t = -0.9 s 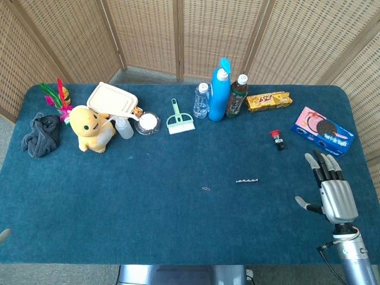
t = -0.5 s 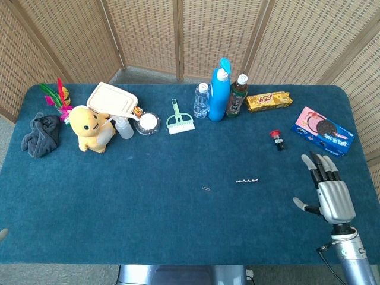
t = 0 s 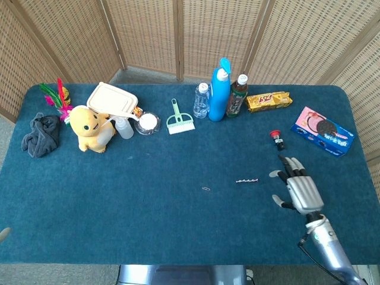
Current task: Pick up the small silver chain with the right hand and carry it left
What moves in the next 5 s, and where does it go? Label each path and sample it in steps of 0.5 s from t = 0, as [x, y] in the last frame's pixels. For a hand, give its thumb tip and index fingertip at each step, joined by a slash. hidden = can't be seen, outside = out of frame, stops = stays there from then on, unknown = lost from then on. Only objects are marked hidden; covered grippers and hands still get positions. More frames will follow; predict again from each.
right robot hand: [274, 196]/[270, 175] [255, 189]/[248, 159] [246, 188]/[242, 175] [243, 186]/[240, 175] [237, 183]/[236, 177] [238, 186]/[235, 179] [236, 186]/[234, 180] [239, 186]/[237, 182] [240, 186]/[239, 183] [241, 185]/[240, 183] [236, 186]/[234, 183]

